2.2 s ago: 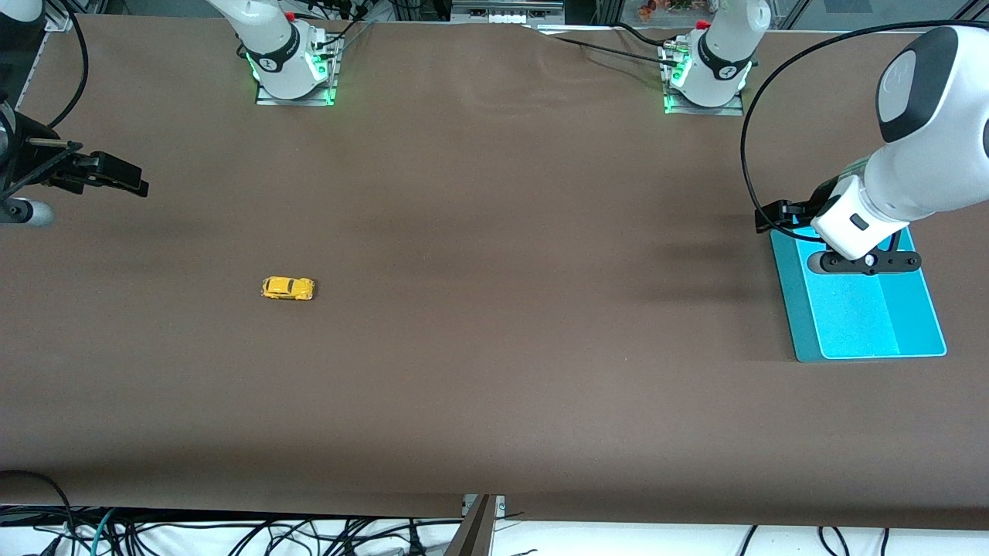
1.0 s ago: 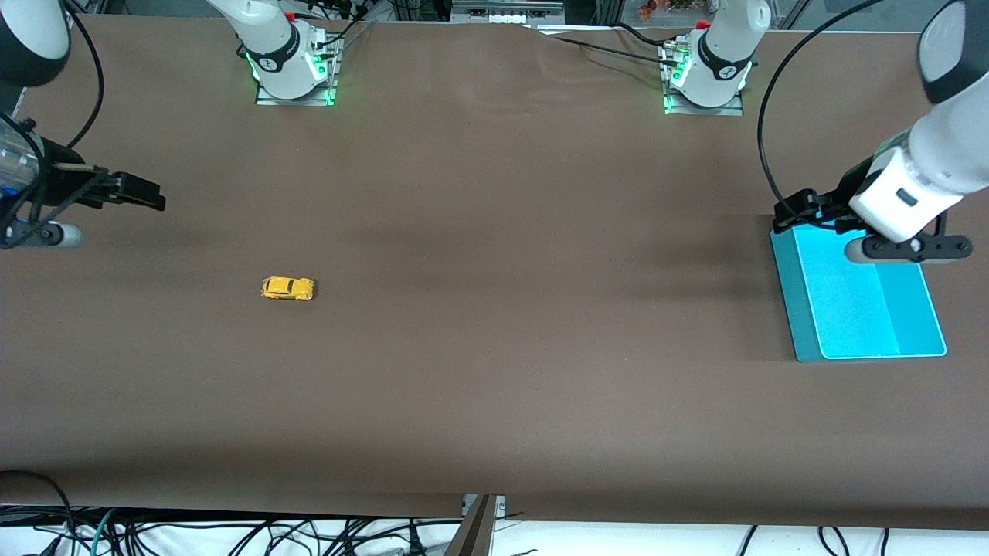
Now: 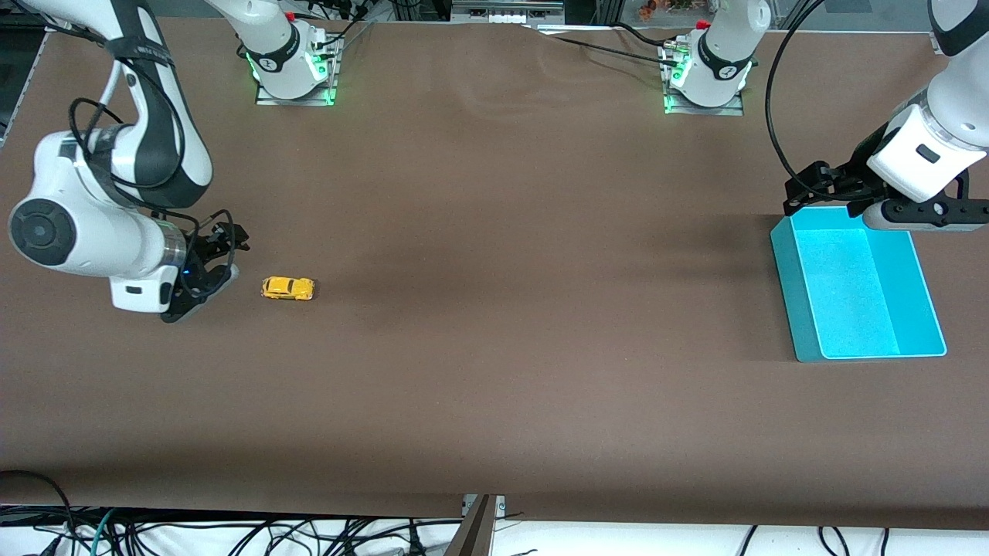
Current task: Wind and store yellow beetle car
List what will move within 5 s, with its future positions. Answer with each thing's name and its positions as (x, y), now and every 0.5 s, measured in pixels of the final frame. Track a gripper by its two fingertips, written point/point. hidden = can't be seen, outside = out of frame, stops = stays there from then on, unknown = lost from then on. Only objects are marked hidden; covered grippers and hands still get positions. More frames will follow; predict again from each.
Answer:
yellow beetle toy car: (289, 287) (289, 287) (289, 287) (289, 287) (289, 287) (287, 292) (281, 296) (271, 297) (256, 297) (242, 296) (230, 295)
robot's right gripper: (205, 277)/(243, 247) (244, 297)/(266, 259) (262, 309)/(274, 270) (280, 312)/(288, 275) (282, 312)/(289, 276) (282, 309)/(286, 282) (282, 304)/(284, 289) (267, 304)/(270, 289) (251, 304)/(255, 289) (238, 304)/(242, 289) (225, 303)/(228, 288)

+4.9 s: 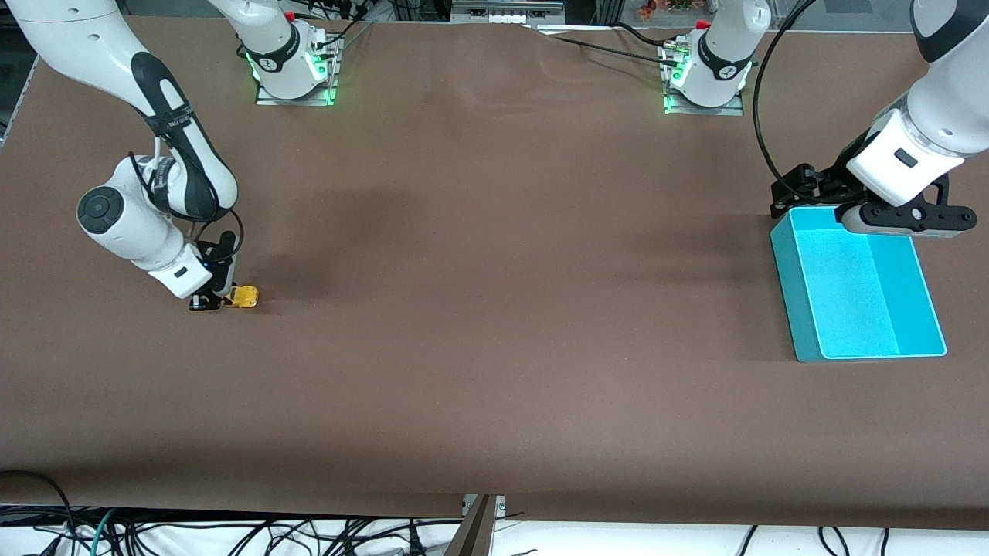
yellow beetle toy car: (232, 295) (223, 295) (258, 297) (392, 308) (517, 319) (600, 326) (621, 327) stops
robot's left gripper: (775, 212)/(834, 215) (774, 213)/(833, 216) (774, 213)/(832, 216) (774, 213)/(832, 216) (764, 217)/(821, 221) (695, 235)/(745, 243) (652, 260)/(690, 288) (634, 282)/(662, 316) (609, 286)/(624, 325) (617, 304)/(627, 343) (621, 315)/(627, 345)
robot's right gripper: (227, 303)/(230, 288) (217, 302)/(220, 287) (210, 317)/(217, 278) (202, 324)/(210, 284) (195, 331)/(210, 288) (174, 322)/(204, 279) (146, 268)/(194, 240) (133, 238)/(188, 221) (125, 234)/(184, 218) (86, 218)/(155, 203) (78, 206)/(146, 201)

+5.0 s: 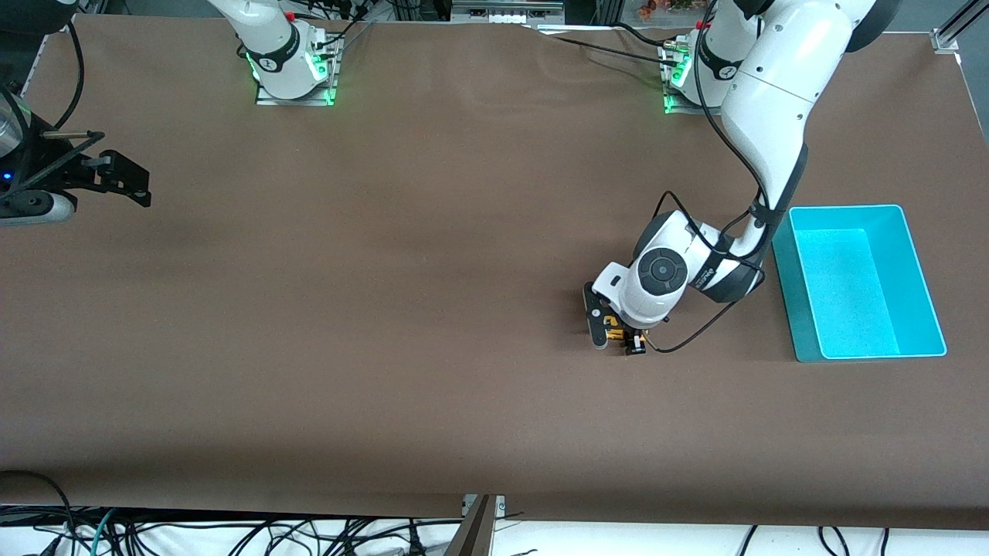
yellow beetle toy car: (621, 327) (640, 329) (726, 319) (802, 299) (851, 285) (846, 289) (841, 294) stops
robot's left gripper: (621, 315)/(627, 345) (642, 320)/(648, 340) (730, 303)/(737, 325) (807, 284)/(812, 306) (859, 273)/(863, 294) (846, 292)/(851, 312) (848, 286)/(854, 319) (881, 269)/(893, 315) (856, 254)/(887, 302) (831, 244)/(881, 280) (818, 223)/(880, 232)

